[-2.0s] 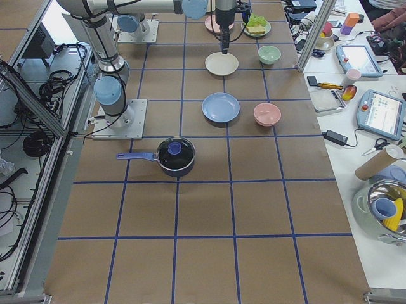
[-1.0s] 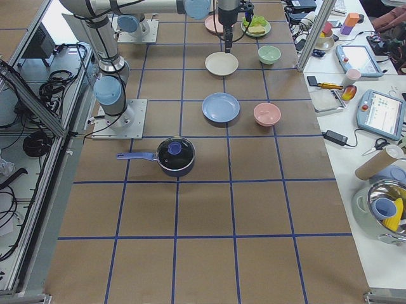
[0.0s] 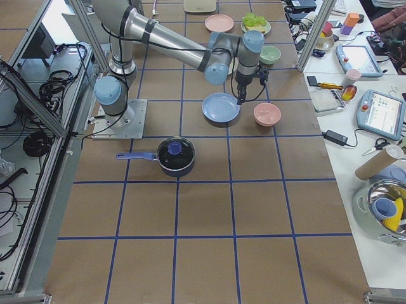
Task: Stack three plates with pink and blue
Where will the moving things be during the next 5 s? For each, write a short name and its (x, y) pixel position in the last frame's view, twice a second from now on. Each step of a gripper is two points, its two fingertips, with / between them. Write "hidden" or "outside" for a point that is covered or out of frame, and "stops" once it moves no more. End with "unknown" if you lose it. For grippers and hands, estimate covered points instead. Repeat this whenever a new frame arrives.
blue plate: (221, 107) (221, 107) (221, 107) (221, 107) (221, 107) (222, 106) (226, 103) (229, 100) stops
right gripper: (239, 105)/(240, 102) (233, 116)/(234, 112) (227, 127)/(228, 122) (227, 126)/(228, 122) (227, 125)/(227, 122) (227, 123)/(228, 121) (229, 121)/(230, 118) (231, 119)/(232, 116) stops

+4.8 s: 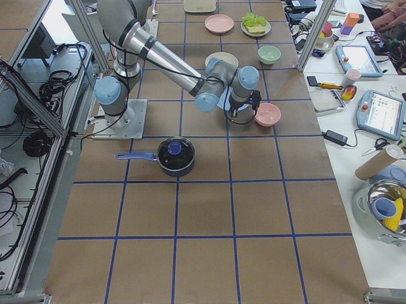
pink plate: (219, 23) (219, 23) (219, 23) (219, 23) (219, 24) (219, 24) (219, 25) (220, 33) (220, 42) (220, 46) (220, 55)
left gripper: outside outside outside (218, 33)/(218, 30) (218, 33)/(219, 30) (219, 33)/(219, 30) (220, 32)/(220, 30) (221, 41)/(221, 39) (221, 51)/(221, 49) (221, 55)/(221, 53) (221, 62)/(221, 60)

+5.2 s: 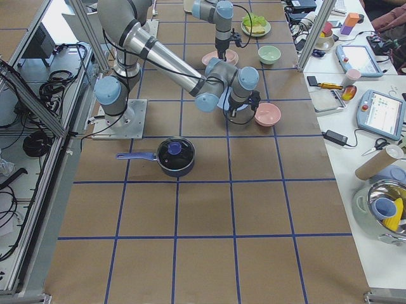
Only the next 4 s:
blue plate: (229, 98) (229, 98) (229, 85) (229, 70) (227, 60) (223, 58) stops
right gripper: (232, 117)/(232, 114) (232, 117)/(232, 114) (230, 101)/(230, 98) (227, 83)/(228, 80) (224, 70)/(225, 68) (220, 68)/(221, 65) (225, 67)/(226, 64) (235, 67)/(236, 64) (244, 67)/(245, 64)
left gripper: (221, 65)/(221, 62) (230, 57)/(230, 53) outside outside outside outside outside outside outside

